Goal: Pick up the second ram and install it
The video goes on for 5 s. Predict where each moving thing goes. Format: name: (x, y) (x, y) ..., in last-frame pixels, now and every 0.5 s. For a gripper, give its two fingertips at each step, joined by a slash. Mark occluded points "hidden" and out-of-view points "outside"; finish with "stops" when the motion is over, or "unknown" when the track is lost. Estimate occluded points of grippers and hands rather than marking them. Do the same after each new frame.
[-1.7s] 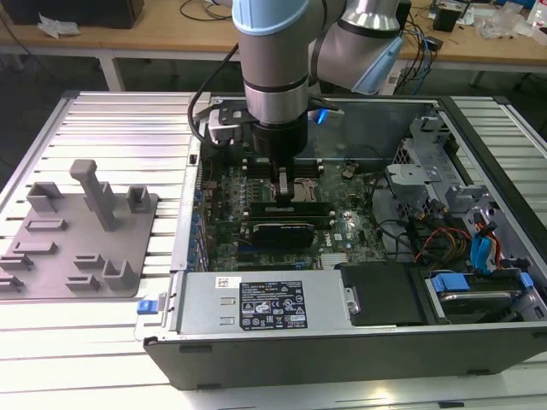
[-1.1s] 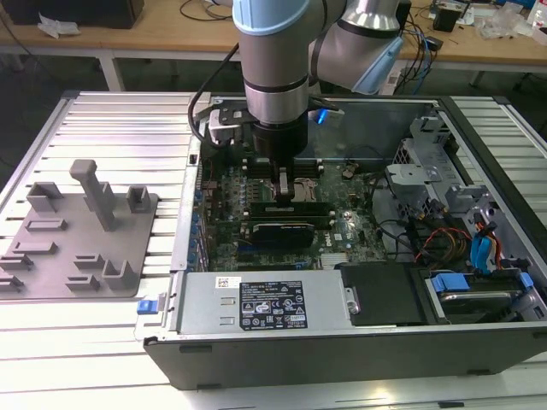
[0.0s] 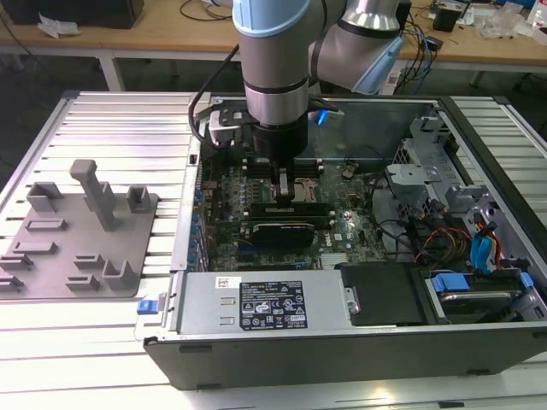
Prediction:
gripper: (283, 216)/(283, 216) (283, 216)/(283, 216) (283, 218)/(283, 218) (283, 218)/(283, 218) (283, 213)/(283, 216) (283, 208)/(284, 211) (275, 209)/(275, 212) (290, 209)/(291, 212) stops

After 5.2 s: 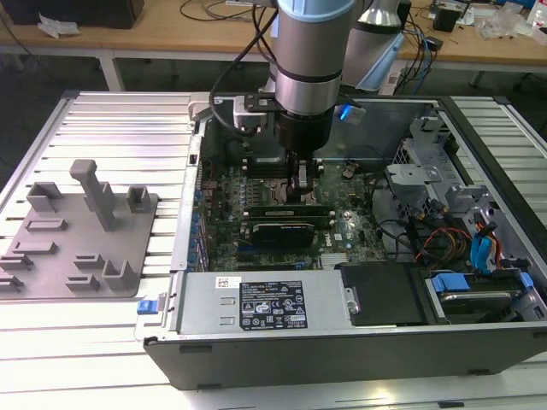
gripper: (292, 208)/(292, 211) (294, 208)/(294, 211) (294, 209)/(294, 209) (295, 209)/(295, 209) (304, 209)/(304, 209) (312, 209)/(312, 209) (319, 209)/(319, 209) (322, 209)/(322, 209) (326, 212)/(326, 212) stops

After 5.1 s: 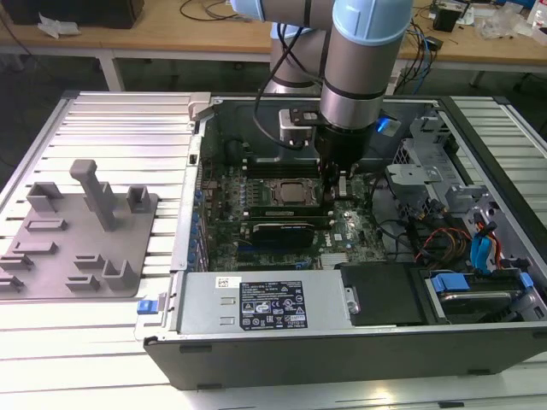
gripper: (325, 216)/(325, 216) (325, 216)/(325, 216) (326, 209)/(326, 209) (319, 209)/(319, 209) (299, 209)/(299, 209) (290, 209)/(290, 209) (274, 210)/(274, 210) (271, 211)/(271, 211) (273, 213)/(273, 213) stops

